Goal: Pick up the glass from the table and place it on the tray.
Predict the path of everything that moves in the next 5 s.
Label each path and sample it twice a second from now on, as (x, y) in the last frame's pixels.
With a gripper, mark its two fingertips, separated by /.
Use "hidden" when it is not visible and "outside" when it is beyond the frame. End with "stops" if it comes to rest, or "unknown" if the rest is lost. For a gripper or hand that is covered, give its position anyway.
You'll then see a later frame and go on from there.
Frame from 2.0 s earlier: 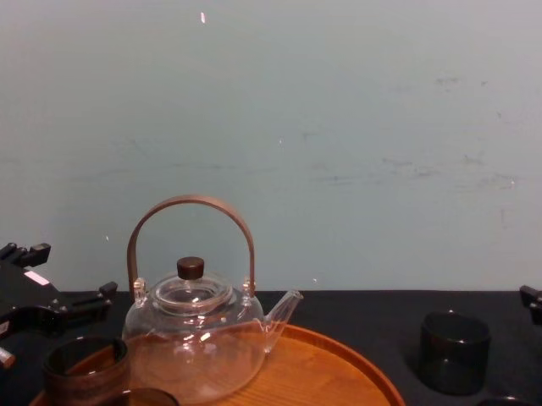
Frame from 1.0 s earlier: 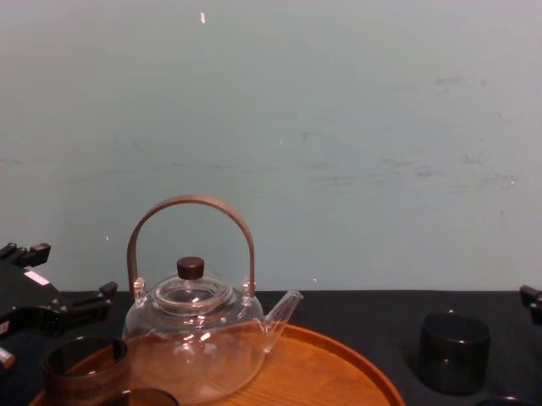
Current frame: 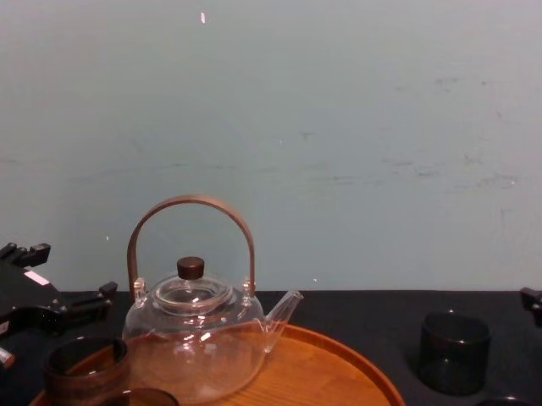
dark tinted glass: (506, 403) (506, 403) (506, 403) (506, 403) (506, 403) (506, 403) (506, 403) (506, 403) (506, 403) (504, 395) (498, 377)
right gripper: (524, 296)/(540, 272) outside outside outside outside outside outside outside outside outside (468, 381)/(504, 338)

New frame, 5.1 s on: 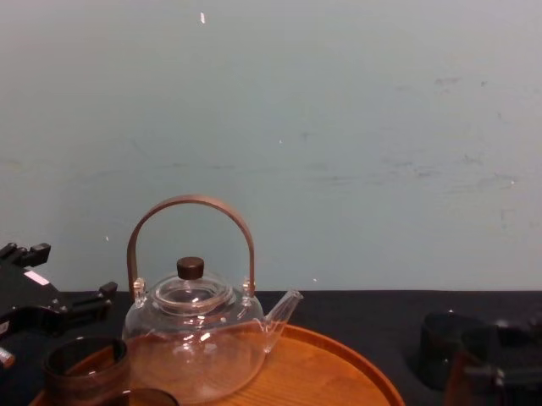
dark tinted glass: (497, 374) (422, 313) (350, 321) (322, 356) (294, 391) (284, 404) hidden hidden hidden hidden hidden
right gripper: (468, 381)/(504, 338) (390, 312)/(430, 272) (317, 320)/(362, 277) (292, 359)/(330, 329) (267, 398)/(299, 380) (257, 404)/(288, 404) (255, 404)/(288, 404) (254, 404)/(292, 404) (254, 404)/(296, 404) (310, 393)/(356, 386) (404, 372)/(457, 352)

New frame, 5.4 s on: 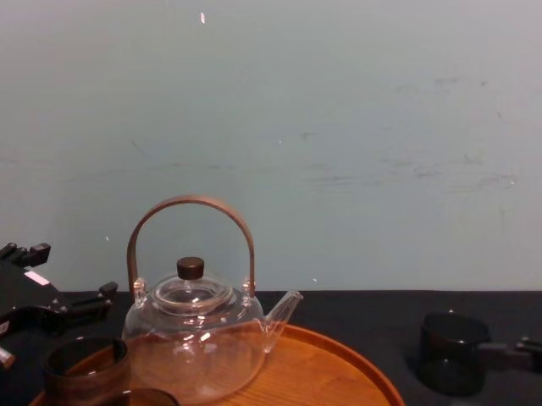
dark tinted glass: (454, 353) (454, 353) (454, 353) (454, 353) (454, 353) (454, 353) (454, 353) (454, 353) (453, 342) (440, 306) (401, 288)
right gripper: (479, 355)/(538, 326) (478, 360)/(533, 332) (476, 364)/(529, 339) (468, 365)/(517, 341) (451, 359)/(494, 334) (434, 354)/(471, 327) (429, 353)/(471, 328) (424, 352)/(471, 329) (424, 342)/(470, 318) (412, 309)/(455, 282) (374, 293)/(414, 262)

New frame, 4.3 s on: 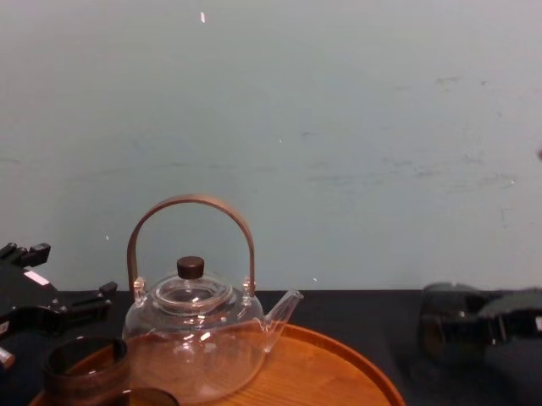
dark tinted glass: (452, 325) (421, 277) (372, 304) (330, 334) (326, 364) (326, 374) stops
right gripper: (423, 327)/(468, 302) (394, 282)/(434, 252) (345, 309)/(384, 276) (304, 341)/(342, 304) (300, 375)/(337, 335) (298, 387)/(336, 347) (300, 394)/(339, 352) (301, 398)/(341, 355) (305, 391)/(346, 346) (348, 378)/(383, 332) (413, 355)/(446, 310)

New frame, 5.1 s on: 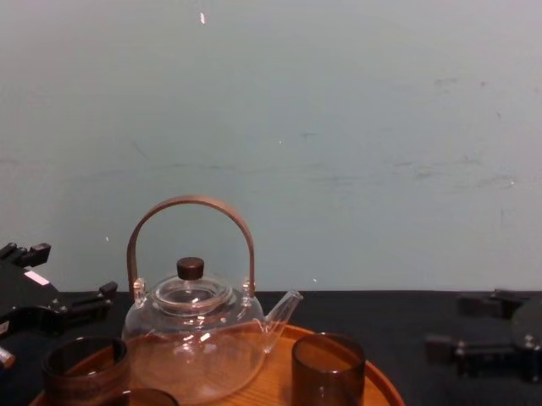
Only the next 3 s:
right gripper: (428, 349)/(460, 305) (478, 277)/(531, 253) (481, 289)/(536, 268) (484, 299)/(540, 280) stops

